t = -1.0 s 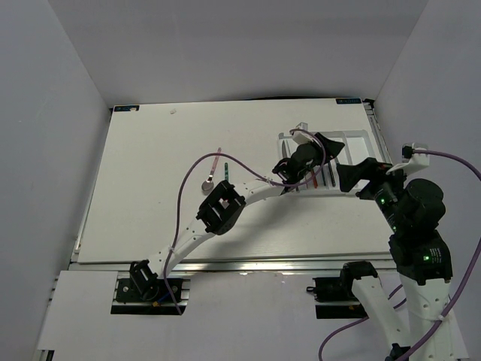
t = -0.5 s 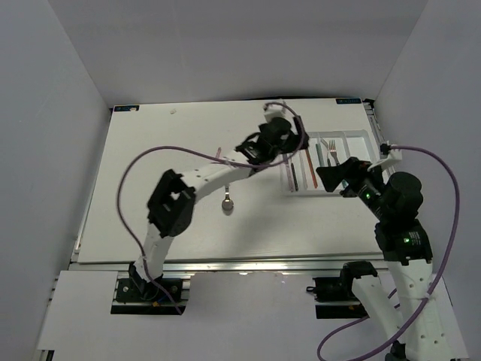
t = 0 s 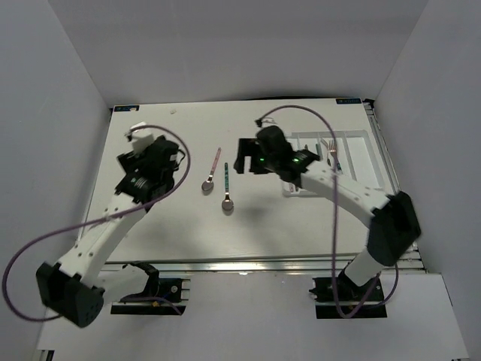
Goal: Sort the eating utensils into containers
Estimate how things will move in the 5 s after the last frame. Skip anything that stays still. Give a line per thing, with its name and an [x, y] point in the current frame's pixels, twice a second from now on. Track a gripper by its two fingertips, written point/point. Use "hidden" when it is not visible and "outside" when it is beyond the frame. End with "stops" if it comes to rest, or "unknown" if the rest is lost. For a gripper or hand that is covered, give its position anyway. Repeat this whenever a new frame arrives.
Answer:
green-handled spoon: [227, 189] [227, 189] [241, 193] [348, 148] [362, 159] [359, 165] [359, 165] hidden hidden [359, 165] [359, 165]
pink-handled spoon: [212, 171] [212, 171] [212, 171] [212, 171] [212, 171] [212, 171] [212, 171] [212, 171] [223, 173] [252, 181] [266, 185]
robot's left gripper: [135, 169]/[161, 157] [117, 186]/[143, 173] [118, 185]/[144, 172] [128, 182]/[155, 171] [131, 182]/[158, 172] [136, 182]/[163, 174] [181, 146]/[206, 144] [207, 163]/[221, 163] [223, 167]/[223, 167] [257, 173]/[258, 173] [272, 177]/[272, 177]
robot's right gripper: [235, 165]/[257, 164] [218, 174]/[229, 172] [234, 180]/[234, 180] [344, 126]/[345, 126] [357, 143]/[357, 143] [355, 150]/[367, 146] [340, 118]/[364, 118] [310, 139]/[331, 140] [298, 147]/[316, 146] [283, 162]/[290, 162] [279, 161]/[285, 162]

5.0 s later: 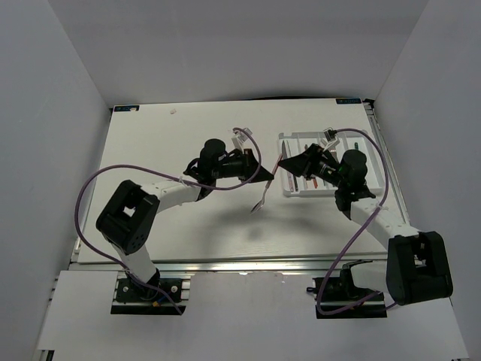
pink-handled spoon: [268, 185] [265, 187] [264, 184] [265, 184] [265, 184] [271, 182] [309, 165] [361, 143] [361, 164] [357, 163] [356, 162]
robot's left gripper: [273, 177]/[273, 177] [272, 172]/[272, 172] [264, 170]/[264, 171] [266, 168]/[267, 169] [270, 170]/[270, 170] [271, 170]/[271, 170] [242, 162]/[268, 171] [194, 191]/[220, 200] [191, 192]/[217, 201] [186, 191]/[213, 198] [124, 166]/[150, 152]
robot's right gripper: [279, 161]/[285, 163] [273, 154]/[284, 159] [274, 154]/[286, 159] [277, 157]/[287, 162] [275, 152]/[283, 158] [272, 152]/[274, 153] [309, 133]/[311, 134] [367, 106]/[369, 107] [353, 141]/[355, 141] [356, 125]/[376, 126] [356, 130]/[381, 132]

